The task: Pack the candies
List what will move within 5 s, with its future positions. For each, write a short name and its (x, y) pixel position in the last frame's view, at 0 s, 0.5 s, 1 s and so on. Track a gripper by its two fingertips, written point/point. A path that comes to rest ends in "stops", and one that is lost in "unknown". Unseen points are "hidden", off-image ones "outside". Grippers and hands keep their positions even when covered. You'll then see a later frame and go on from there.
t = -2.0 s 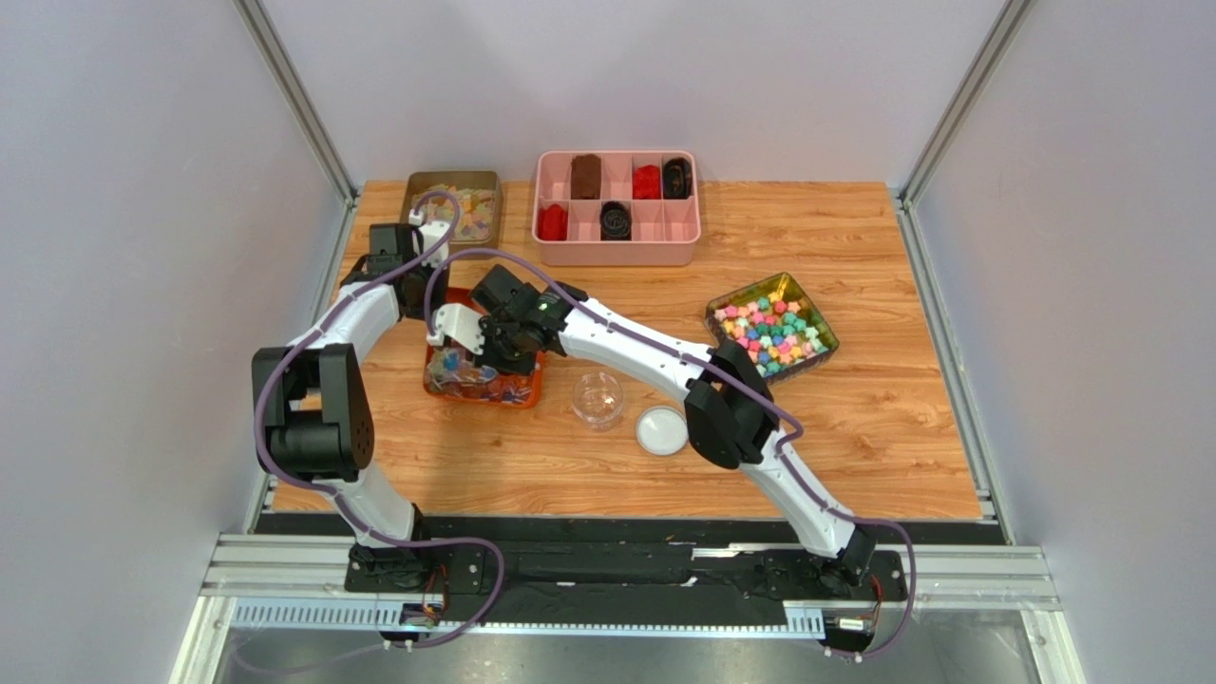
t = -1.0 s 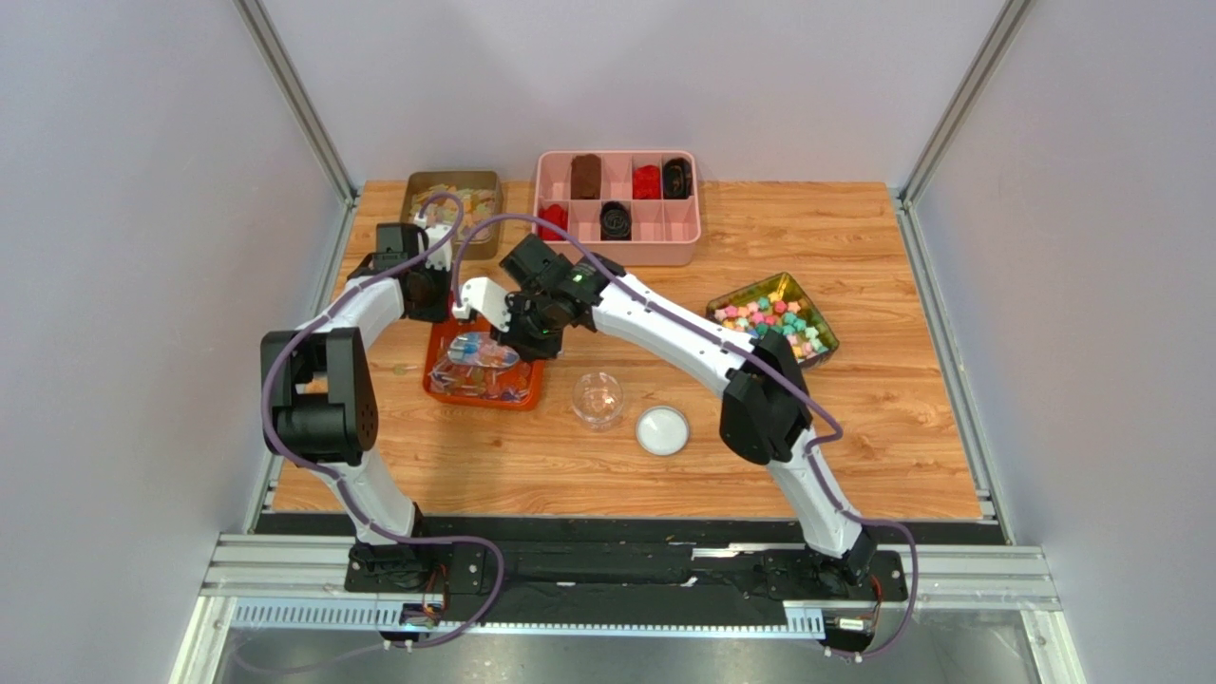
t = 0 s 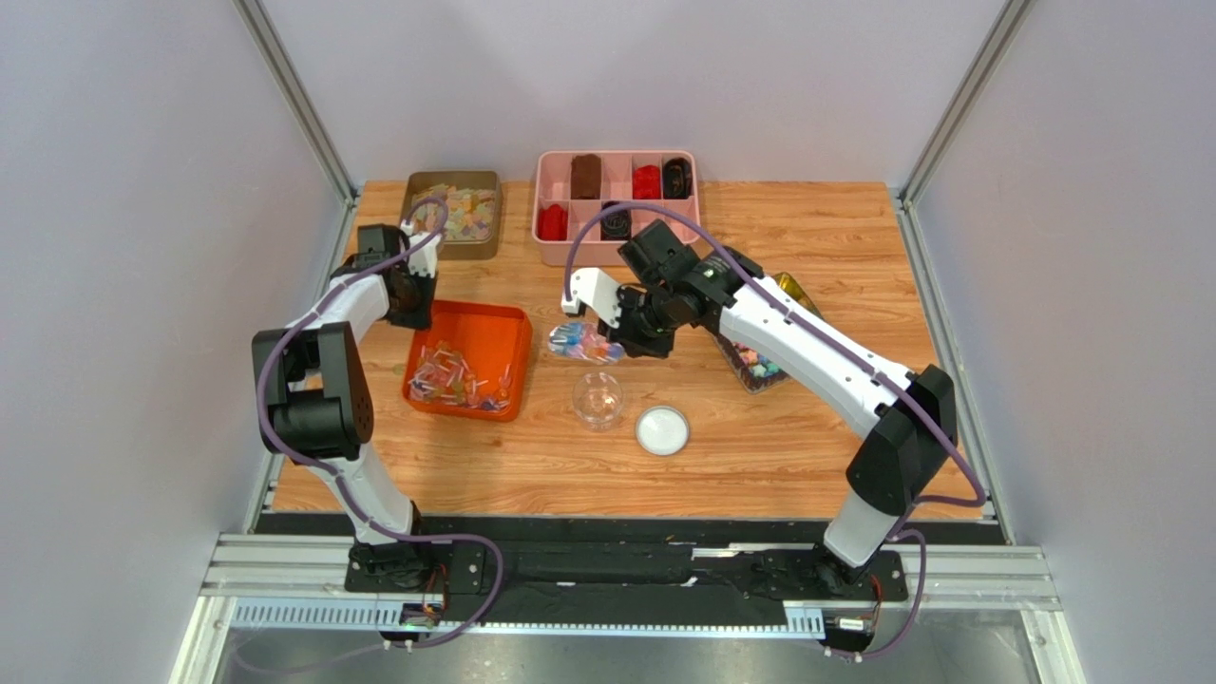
orange tray: (467, 359) (466, 363) (465, 365) (465, 368) (465, 370) (468, 371) (479, 374) (487, 374) stops
metal scoop: (593, 342) (630, 360) (638, 375) (630, 387) (626, 383) (604, 357) (526, 356) (519, 361) (515, 369) (508, 384) (493, 397)
robot's left gripper: (429, 325)/(429, 325) (429, 328)/(429, 328) (427, 329)/(427, 329) (426, 332)/(426, 332) (427, 335)/(427, 335) (429, 336)/(429, 336) (446, 333)/(446, 333) (455, 331)/(455, 331) (449, 328)/(449, 328) stops
robot's right gripper: (632, 351)/(632, 349) (670, 367)/(670, 365) (678, 378)/(678, 376) (680, 387)/(680, 385) (678, 380)/(677, 378) (665, 329)/(664, 327) (579, 310)/(578, 308) (547, 334)/(546, 332) (545, 343)/(543, 341) (536, 365)/(535, 363) (527, 384)/(527, 383)

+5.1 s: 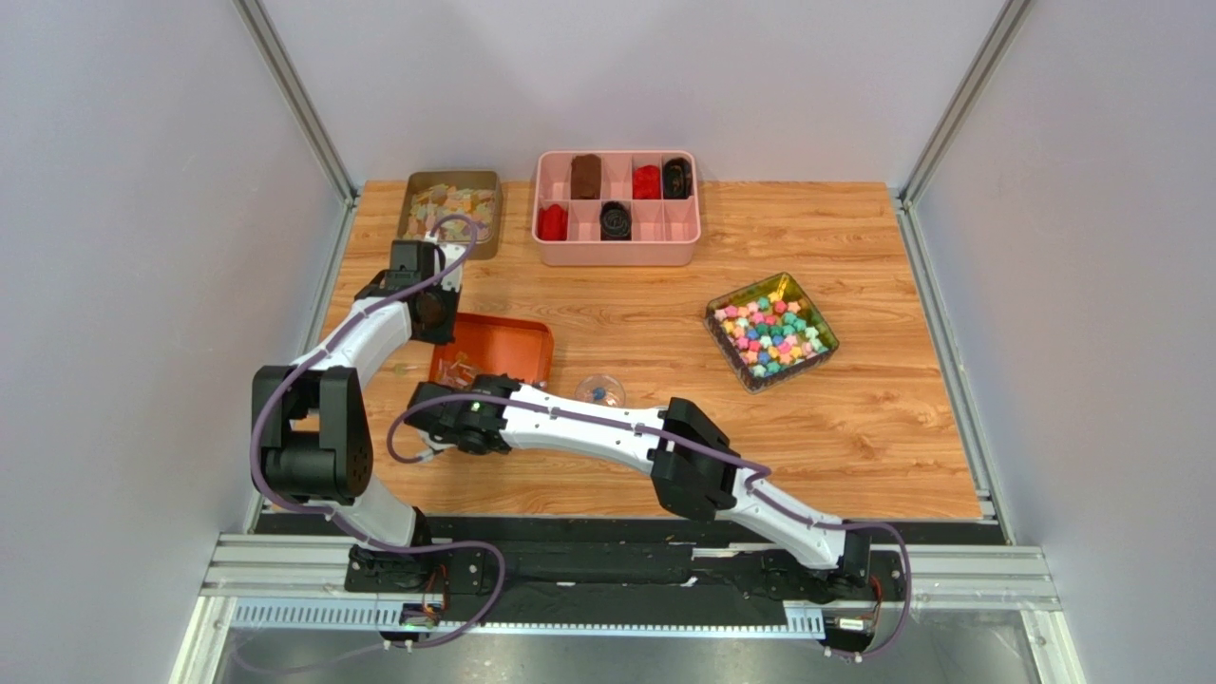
robot's right gripper: (524, 388)/(524, 386) (509, 398)/(508, 397) (503, 402)/(503, 401) (502, 409)/(502, 408) (504, 408)/(504, 406) (510, 405)/(509, 403) (509, 399)/(508, 397) (513, 395)/(513, 394) (523, 390)/(522, 388) (515, 382)/(514, 380) (513, 383)/(512, 381)

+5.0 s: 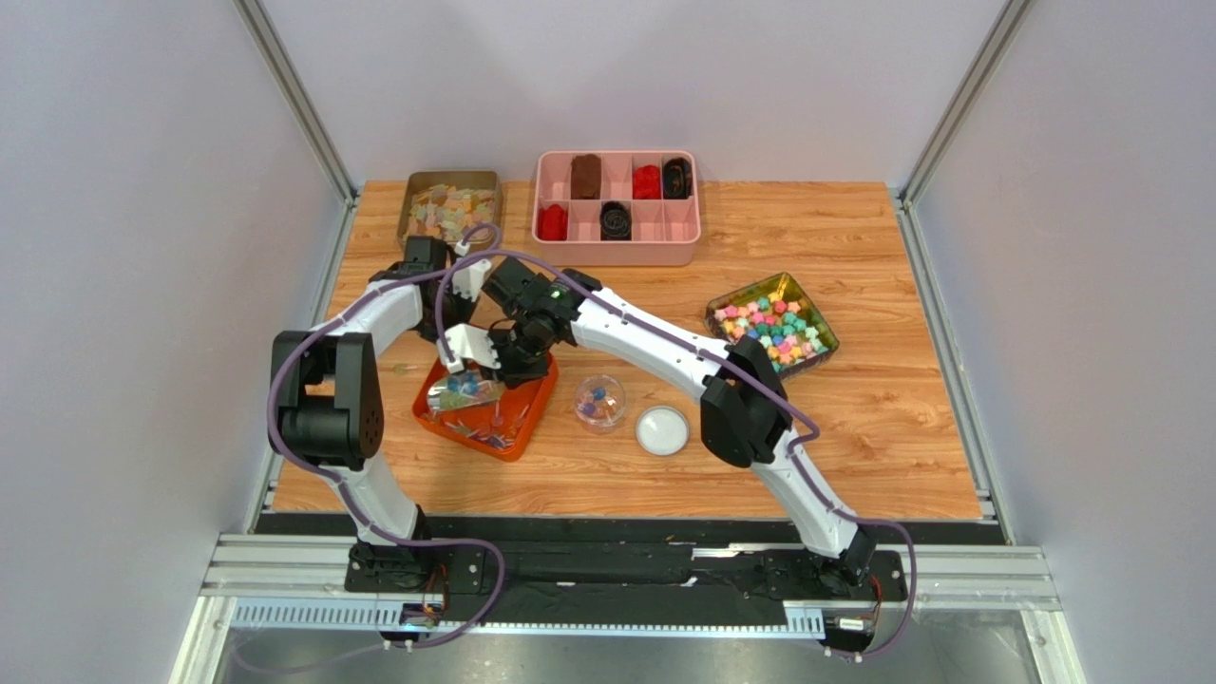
orange tray: (486, 393) (475, 384) (466, 376) (460, 374) (456, 372) (456, 372) (457, 371) (465, 375) (487, 379) stops
metal scoop: (469, 389) (545, 374) (607, 372) (623, 372) (625, 385) (625, 387) (621, 379) (593, 357) (532, 342) (513, 350) (521, 365)
robot's left gripper: (458, 347)/(458, 347) (444, 344)/(444, 344) (429, 340)/(429, 340) (419, 341)/(419, 341) (416, 339)/(416, 339) (415, 339)/(415, 339) (416, 339)/(416, 339) (426, 337)/(426, 337) (453, 333)/(453, 333) (458, 324)/(458, 324) (459, 341)/(459, 341)
robot's right gripper: (513, 383)/(512, 381) (592, 371)/(592, 369) (654, 369)/(653, 368) (676, 366)/(676, 364) (687, 374)/(687, 372) (690, 371)/(689, 369) (682, 363)/(682, 361) (645, 313)/(644, 311) (561, 323)/(560, 322) (540, 323)/(539, 322) (548, 335)/(546, 334)

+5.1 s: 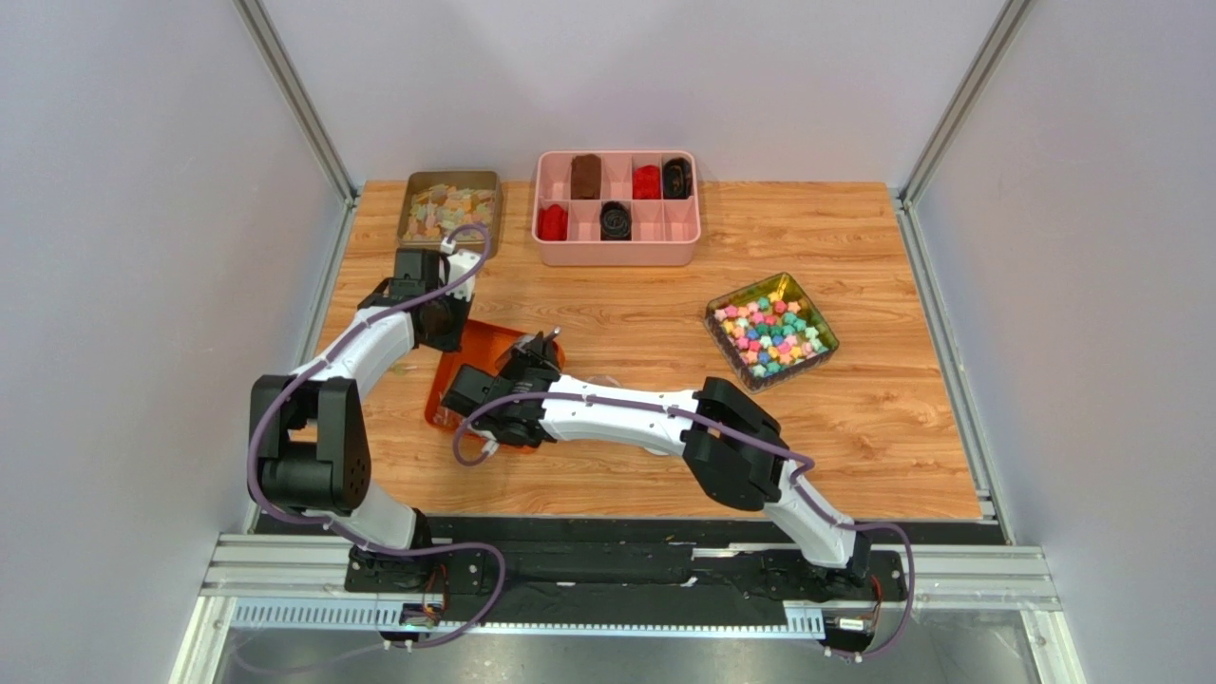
metal scoop: (523, 367) (513, 386) (498, 401) (485, 410) (476, 412) (471, 410) (469, 410) (467, 411) (470, 401) (501, 398) (591, 393)
robot's right gripper: (548, 337)/(547, 335) (536, 361)/(535, 360) (526, 389)/(525, 388) (521, 400)/(520, 399) (512, 404)/(511, 402) (508, 400)/(507, 398) (508, 400)/(508, 399) (510, 412)/(510, 410) (511, 395)/(510, 393) (548, 392)/(548, 390) (644, 380)/(644, 378)

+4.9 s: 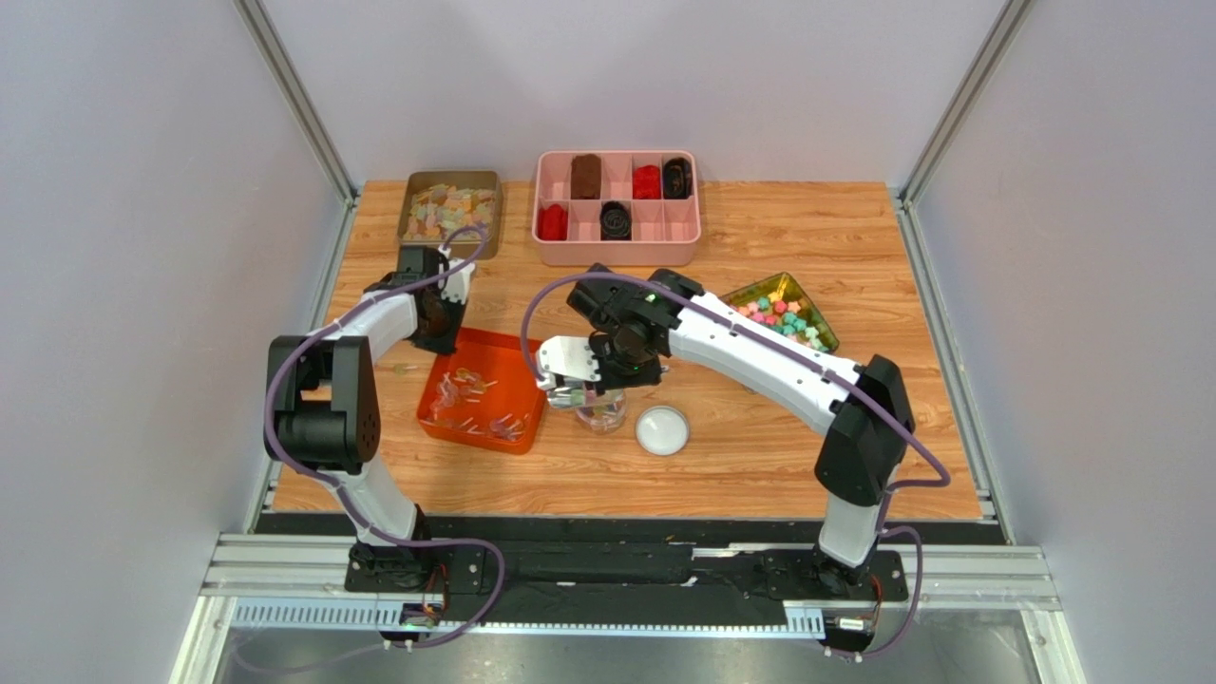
metal scoop: (587, 393) (621, 393) (621, 393) (618, 393) (610, 388) (595, 362) (560, 339) (544, 340) (546, 336) (553, 321) (553, 321)
robot's left gripper: (449, 352)/(449, 352) (439, 351)/(439, 351) (438, 352)/(444, 354) (428, 344)/(454, 349) (422, 323)/(458, 332) (483, 303)/(504, 319) (518, 302)/(526, 314) (528, 311)/(528, 311) (530, 316)/(530, 316) (536, 305)/(536, 305) (535, 305)/(534, 307)
robot's right gripper: (634, 382)/(633, 380) (678, 379)/(678, 378) (690, 371)/(689, 370) (688, 366)/(688, 364) (678, 350)/(677, 348) (655, 341)/(655, 339) (605, 325)/(605, 323) stops

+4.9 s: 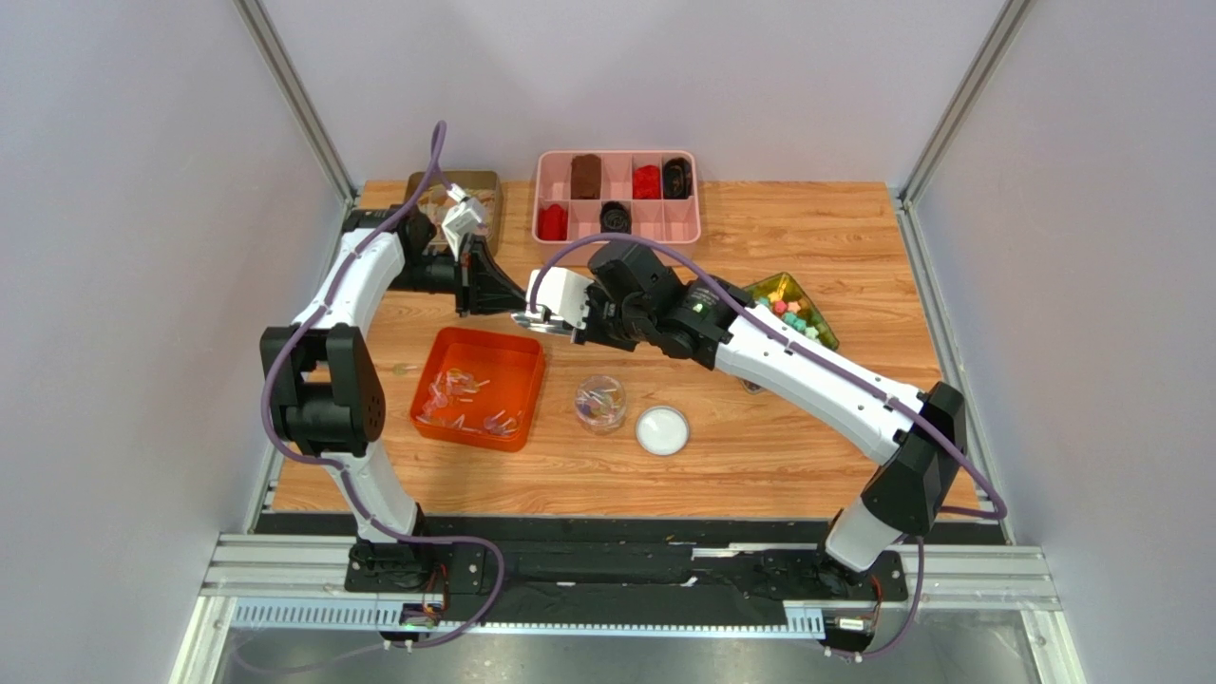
orange tray: (477, 388) (477, 388) (477, 388) (477, 388) (477, 388) (477, 388) (473, 386) (469, 383) (471, 372) (471, 358) (473, 359)
metal scoop: (551, 321) (562, 321) (562, 332) (556, 349) (550, 362) (545, 369) (539, 380) (522, 391) (514, 378) (515, 353) (513, 354)
robot's left gripper: (535, 306)/(535, 306) (523, 292)/(522, 310) (457, 286)/(466, 298) (428, 300)/(460, 313) (432, 318)/(465, 331) (430, 335)/(457, 344) (438, 350)/(449, 353) (442, 349)/(442, 349) (451, 310)/(451, 310) (438, 313)/(438, 313) (426, 320)/(426, 320)
robot's right gripper: (599, 321)/(600, 319) (607, 319)/(607, 318) (608, 319)/(608, 317) (604, 333)/(604, 331) (599, 339)/(599, 337) (596, 346)/(596, 344) (596, 352)/(596, 351) (586, 371)/(586, 369) (570, 334)/(570, 332) (566, 326)/(566, 324) (546, 333)/(545, 332)

